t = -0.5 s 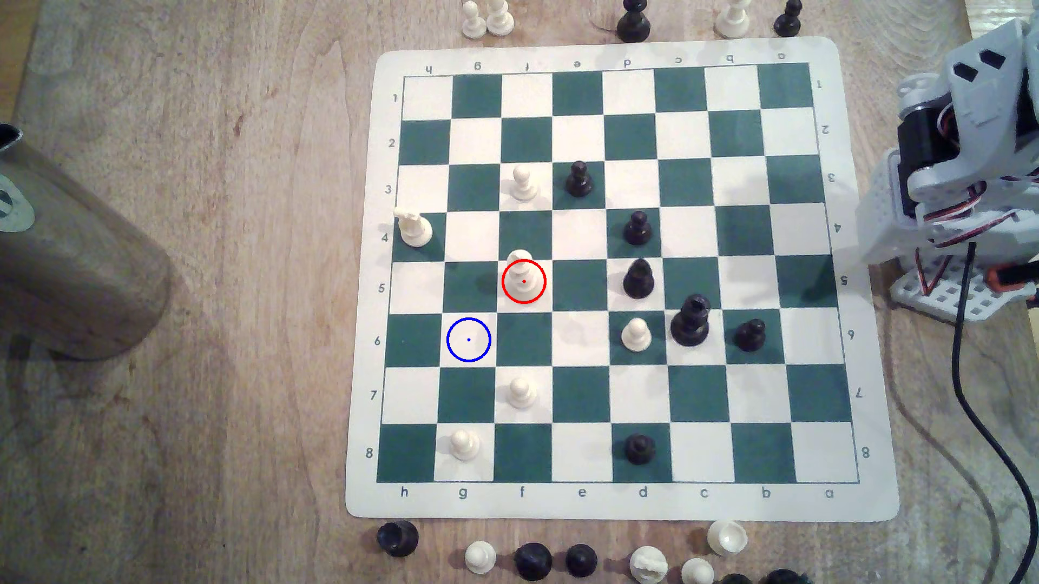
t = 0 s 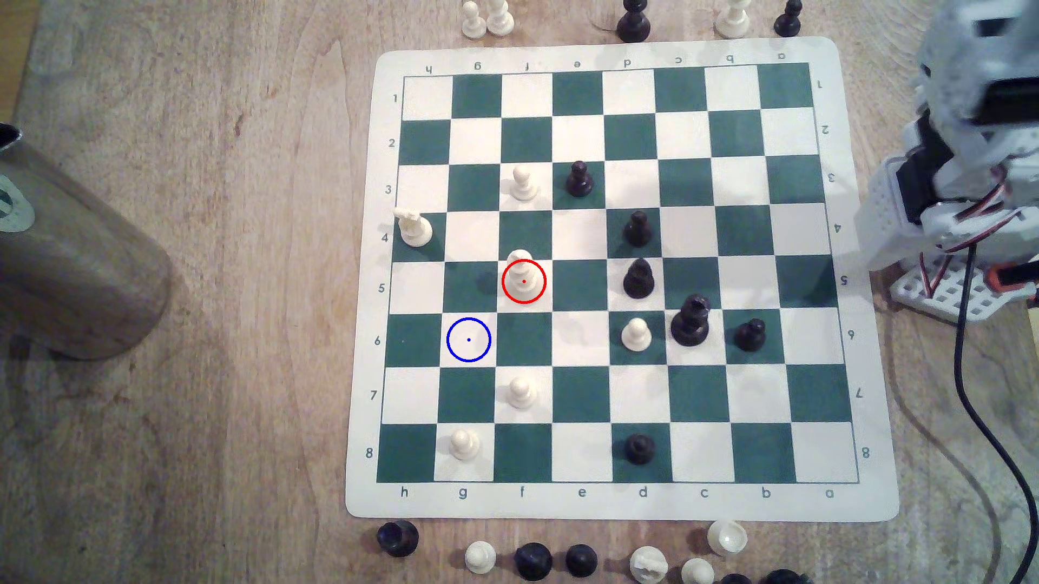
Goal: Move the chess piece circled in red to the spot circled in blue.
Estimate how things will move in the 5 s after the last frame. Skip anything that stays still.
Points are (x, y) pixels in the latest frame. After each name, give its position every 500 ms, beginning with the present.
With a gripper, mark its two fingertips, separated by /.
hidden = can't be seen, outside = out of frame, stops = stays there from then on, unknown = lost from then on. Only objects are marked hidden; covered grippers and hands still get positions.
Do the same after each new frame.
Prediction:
gripper: outside (669, 123)/(669, 120) (629, 238)/(625, 221) (568, 249)/(566, 220) (520, 270)/(520, 235) (516, 266)/(517, 233) (516, 283)/(516, 257) (517, 283)/(517, 270) (514, 279)/(514, 267) (469, 330)/(468, 318) (463, 348)/(462, 336)

